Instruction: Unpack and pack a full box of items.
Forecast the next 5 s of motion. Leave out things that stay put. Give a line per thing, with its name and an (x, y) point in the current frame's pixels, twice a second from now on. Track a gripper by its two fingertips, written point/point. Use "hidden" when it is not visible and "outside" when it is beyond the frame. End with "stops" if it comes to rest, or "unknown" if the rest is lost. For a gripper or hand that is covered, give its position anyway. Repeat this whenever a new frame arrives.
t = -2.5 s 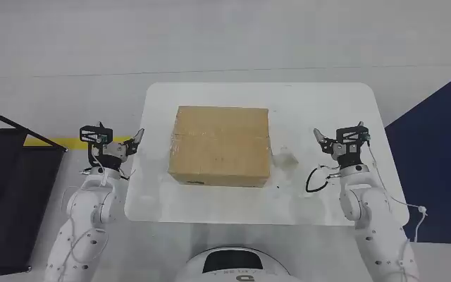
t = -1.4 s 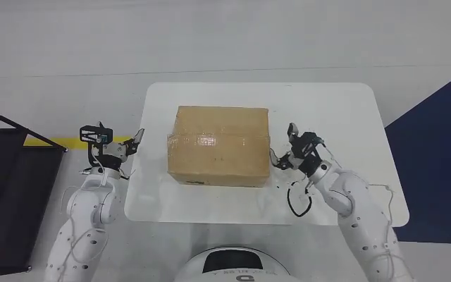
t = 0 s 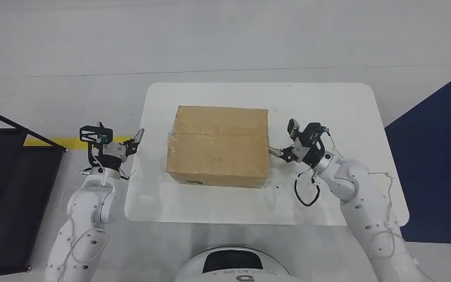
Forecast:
robot's right gripper: (264, 151)/(286, 122) (263, 162)/(276, 127) (253, 187)/(268, 144) (254, 189)/(270, 147) (261, 179)/(282, 139) (260, 156)/(285, 121) (260, 143)/(287, 112) (259, 120)/(292, 91) (253, 95)/(284, 72) (244, 96)/(273, 75) (237, 109)/(263, 76)

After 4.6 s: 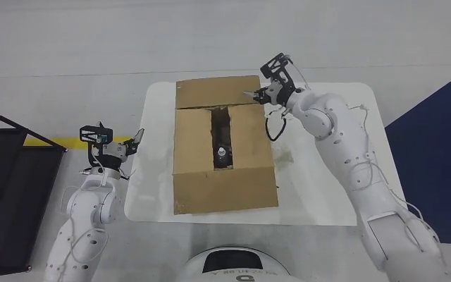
robot's left gripper: (98, 124)/(145, 130) (98, 124)/(145, 130) (98, 124)/(145, 130) (98, 124)/(145, 130) (98, 124)/(145, 130) (98, 124)/(145, 130) (76, 115)/(126, 115) (131, 121)/(174, 134) (115, 100)/(164, 111) (183, 104)/(216, 133) (202, 115)/(230, 146)
robot's right gripper: (240, 96)/(268, 72) (233, 113)/(257, 79) (214, 156)/(218, 114) (211, 153)/(216, 114) (193, 131)/(206, 94) (164, 138)/(174, 97) (163, 144)/(171, 105) (175, 110)/(191, 71) (247, 122)/(279, 90) (273, 136)/(306, 116) (262, 144)/(291, 124)

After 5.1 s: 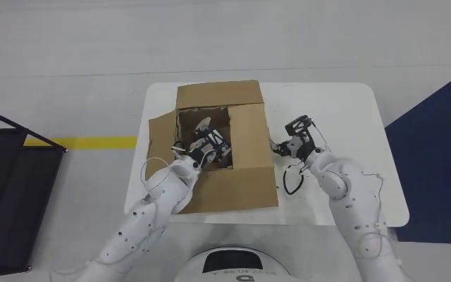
clear bottle with white cap: hidden hidden hidden hidden (218, 157) (218, 157) (218, 157) (218, 157) (218, 157) (218, 157) (222, 146)
robot's left gripper: (204, 116)/(231, 148) (218, 103)/(250, 138) (255, 108)/(278, 146) (229, 78)/(264, 112) (139, 77)/(191, 96) (97, 91)/(152, 100) (101, 107)/(147, 109) stops
robot's right gripper: (261, 144)/(290, 124) (254, 148)/(280, 127) (294, 148)/(326, 132) (313, 149)/(356, 121) (270, 131)/(302, 83) (228, 142)/(240, 94) (225, 156)/(231, 112) (213, 167)/(214, 128) (211, 168)/(213, 135) (210, 154)/(210, 149) (217, 137)/(218, 135)

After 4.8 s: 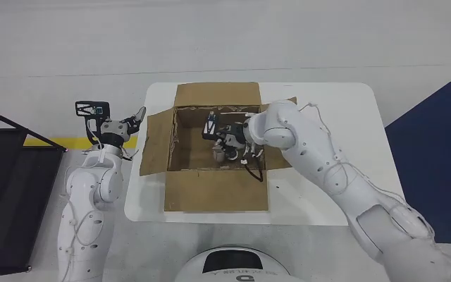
clear bottle with white cap: (218, 152) (229, 138) (261, 131) (315, 137) (332, 161) stops
robot's right gripper: (214, 144)/(214, 143) (229, 130)/(229, 128) (251, 108)/(252, 107) (326, 130)/(327, 129) (338, 153)/(340, 152) (333, 151)/(334, 150) (323, 153)/(340, 145) (319, 150)/(347, 138) (294, 137)/(331, 98) (224, 109)/(242, 62) (224, 109)/(242, 62)

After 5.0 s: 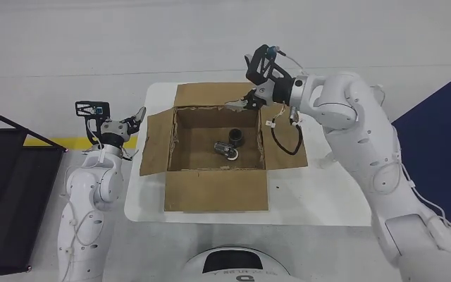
dark cylindrical cup: (235, 137) (235, 137) (235, 137) (235, 137) (235, 137) (235, 137) (233, 138) (220, 117) (278, 99) (340, 130) (356, 149)
robot's right gripper: (224, 109)/(242, 62) (211, 136)/(226, 97) (224, 133)/(236, 118) (234, 134)/(245, 120) (233, 135)/(243, 122) (237, 130)/(239, 128) (236, 133)/(236, 132) (221, 112)/(221, 112) (285, 93)/(285, 93) (370, 127)/(371, 127) (368, 148)/(369, 148)

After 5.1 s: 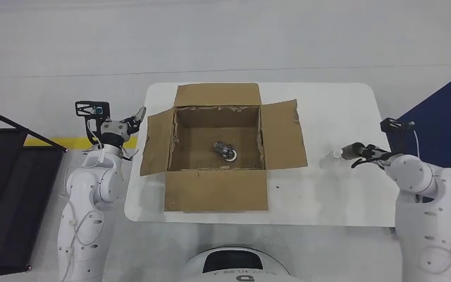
small shiny gray case: (224, 149) (224, 149) (224, 149) (224, 149) (224, 149) (224, 149) (224, 149) (224, 149) (222, 145) (217, 133) (212, 126)
robot's right gripper: (363, 149)/(364, 149) (355, 150)/(355, 150) (347, 141)/(371, 146) (298, 100)/(318, 90) (224, 115)/(247, 83) (216, 138)/(233, 102) (221, 157)/(230, 133) (221, 160)/(232, 134) (222, 150)/(225, 142) (214, 141)/(217, 134) (235, 118)/(237, 109)

